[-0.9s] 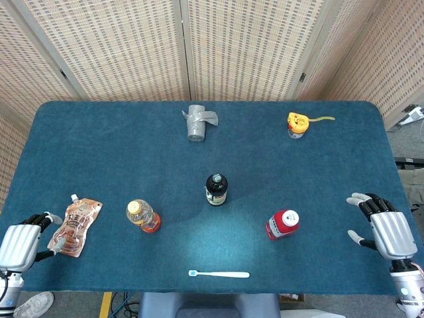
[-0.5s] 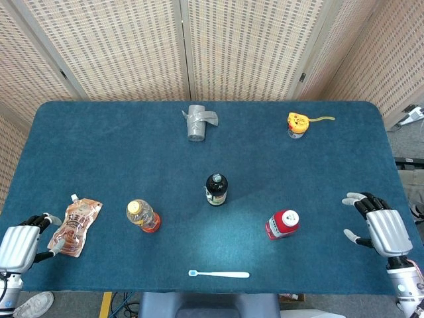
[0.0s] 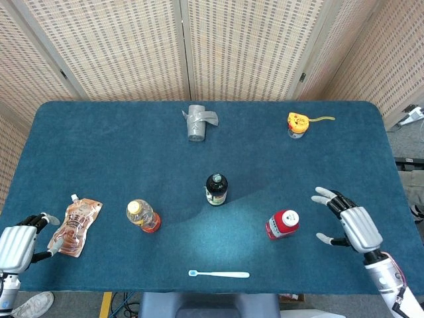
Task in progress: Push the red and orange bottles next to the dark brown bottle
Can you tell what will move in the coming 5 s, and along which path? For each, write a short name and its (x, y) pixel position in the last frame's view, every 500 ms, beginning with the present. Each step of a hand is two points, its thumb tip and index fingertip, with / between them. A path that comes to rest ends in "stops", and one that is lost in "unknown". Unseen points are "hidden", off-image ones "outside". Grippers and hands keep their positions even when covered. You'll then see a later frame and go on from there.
red bottle with white cap: (282, 225) (282, 225) (282, 221) (280, 209) (274, 189) (271, 181) (266, 179) (263, 180) stops
left robot hand: (62, 240)/(59, 223) (60, 239)/(57, 222) (60, 239)/(57, 222) (59, 239)/(56, 223) (56, 238)/(52, 221) (54, 238)/(50, 221) (52, 238)/(48, 221) (52, 238)/(48, 221) (52, 238)/(48, 221) (54, 238)/(50, 222) (63, 240)/(60, 221)
right robot hand: (317, 235)/(312, 198) (290, 237)/(281, 199) (282, 233)/(276, 203) (275, 220)/(272, 195) (269, 200)/(267, 176) (266, 190)/(264, 168) (260, 188)/(259, 166) (258, 189)/(256, 166) (257, 191)/(255, 159) (266, 195)/(262, 150) (301, 206)/(294, 165)

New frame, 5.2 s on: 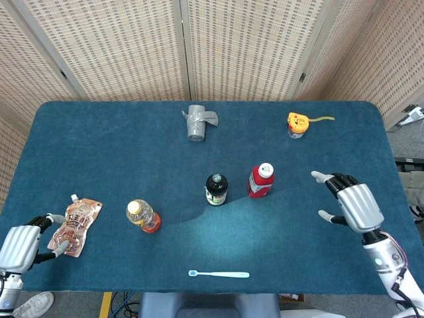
orange bottle with yellow cap: (144, 216) (144, 216) (144, 216) (144, 216) (144, 215) (145, 208) (160, 201) (162, 198) stops
left robot hand: (68, 242)/(65, 220) (97, 246)/(91, 201) (122, 238)/(118, 193) (140, 235)/(136, 192) (152, 227)/(149, 196) (156, 215)/(146, 193) (171, 209)/(161, 185) (173, 206)/(163, 183) (173, 205)/(163, 171) (162, 211)/(151, 169) (143, 222)/(132, 176)
right robot hand: (319, 212)/(312, 173) (333, 229)/(330, 192) (334, 231)/(332, 194) (333, 231)/(330, 195) (334, 231)/(330, 194) (333, 231)/(329, 194) (333, 231)/(330, 195) (335, 231)/(331, 194) (335, 231)/(332, 194) stops

